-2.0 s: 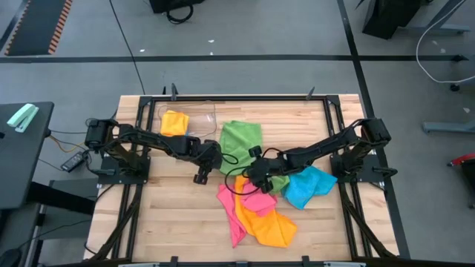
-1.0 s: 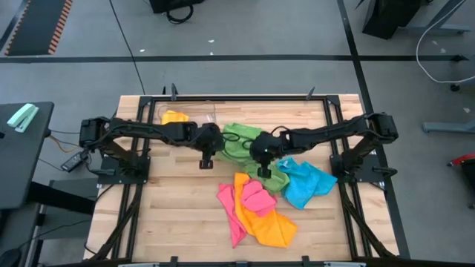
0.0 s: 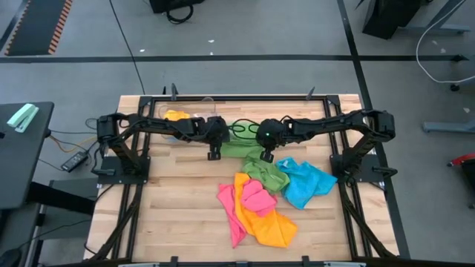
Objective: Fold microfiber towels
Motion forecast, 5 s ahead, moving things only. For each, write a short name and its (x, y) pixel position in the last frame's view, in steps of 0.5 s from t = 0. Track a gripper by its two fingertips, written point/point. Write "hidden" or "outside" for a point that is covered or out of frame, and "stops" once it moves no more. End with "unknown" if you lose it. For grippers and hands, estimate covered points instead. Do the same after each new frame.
robot's left gripper: (224, 140)/(224, 141) (223, 141)/(222, 144) (224, 140)/(223, 149) (229, 143)/(228, 152) (228, 153)/(227, 161) (228, 162)/(227, 167) (229, 163)/(228, 169) (233, 151)/(233, 156) stops
robot's right gripper: (261, 144)/(261, 143) (261, 147)/(262, 145) (262, 147)/(264, 139) (258, 144)/(259, 137) (255, 149)/(256, 141) (246, 158)/(246, 149) (252, 159)/(252, 151) (245, 138)/(246, 130) (239, 139)/(239, 133) (243, 130)/(245, 125) (248, 130)/(248, 125)

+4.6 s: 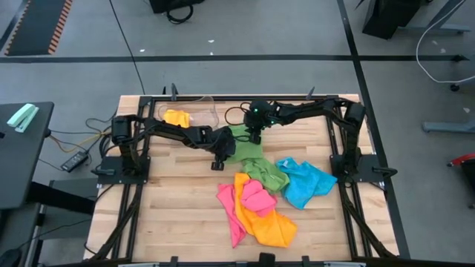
robot's right gripper: (245, 131)/(246, 126) (245, 130)/(245, 125) (243, 130)/(243, 125) (244, 130)/(245, 127) (245, 125)/(245, 125) (246, 124)/(247, 123) (251, 122)/(252, 116) (243, 148)/(242, 142) (250, 154)/(250, 149) stops

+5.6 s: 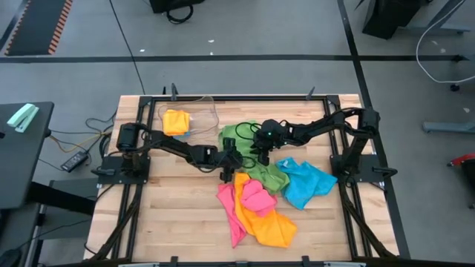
robot's left gripper: (238, 151)/(237, 162) (236, 153)/(235, 157) (236, 160)/(235, 163) (235, 160)/(235, 161) (234, 161)/(234, 161) (234, 159)/(234, 160) (233, 154)/(233, 155) (233, 152)/(233, 153) (232, 143)/(232, 144) (232, 140)/(232, 142) (231, 135)/(231, 140)
robot's right gripper: (250, 152)/(251, 147) (249, 152)/(250, 147) (245, 144)/(245, 139) (245, 147)/(245, 141) (248, 153)/(247, 148) (249, 148)/(249, 142) (247, 132)/(248, 127) (246, 132)/(247, 129) (248, 136)/(249, 133) stops

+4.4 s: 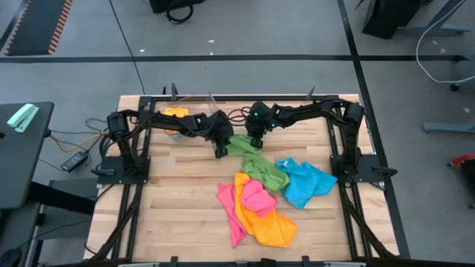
robot's left gripper: (231, 141)/(231, 143) (231, 136)/(231, 140) (232, 129)/(233, 138) (234, 140)/(234, 146) (232, 138)/(232, 143) (232, 137)/(232, 141) (231, 137)/(231, 142) (229, 138)/(229, 143) (227, 144)/(227, 148) (231, 149)/(230, 155) (229, 144)/(227, 154)

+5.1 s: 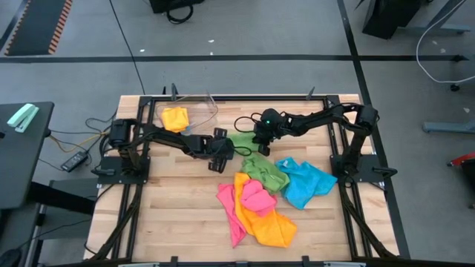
robot's left gripper: (227, 144)/(225, 153) (224, 147)/(223, 151) (224, 150)/(224, 151) (225, 157)/(225, 158) (227, 157)/(227, 163) (227, 152)/(227, 162) (224, 150)/(221, 160) (224, 149)/(219, 159) (226, 148)/(220, 156) (226, 152)/(225, 153) (223, 156)/(223, 157)
robot's right gripper: (253, 142)/(253, 140) (253, 142)/(253, 139) (243, 139)/(243, 137) (247, 148)/(247, 146) (261, 151)/(262, 148) (257, 130)/(258, 128) (259, 122)/(260, 120) (255, 134)/(256, 132) (253, 135)/(254, 133) (252, 137)/(253, 134) (240, 143)/(240, 140)

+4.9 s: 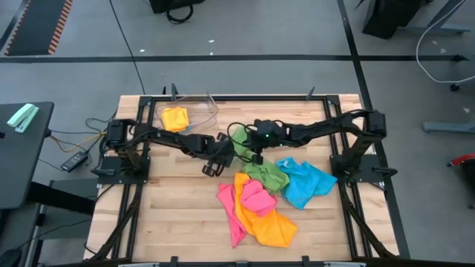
green microfiber towel: (241, 143) (242, 145) (246, 146) (246, 146) (248, 144) (250, 143) stops
robot's left gripper: (224, 155)/(224, 156) (227, 157)/(226, 158) (237, 148)/(236, 149) (238, 145)/(238, 146) (236, 146)/(235, 147) (234, 147)/(234, 148) (237, 146)/(237, 147) (245, 140)/(244, 141) (249, 134)/(249, 136) (253, 129)/(252, 132) (253, 127)/(252, 137)
robot's right gripper: (242, 145)/(242, 142) (237, 144)/(237, 141) (238, 152)/(239, 150) (239, 152)/(240, 150) (246, 139)/(247, 137) (258, 123)/(259, 120) (266, 127)/(267, 125) (260, 133)/(261, 131) (259, 134)/(260, 133) stops

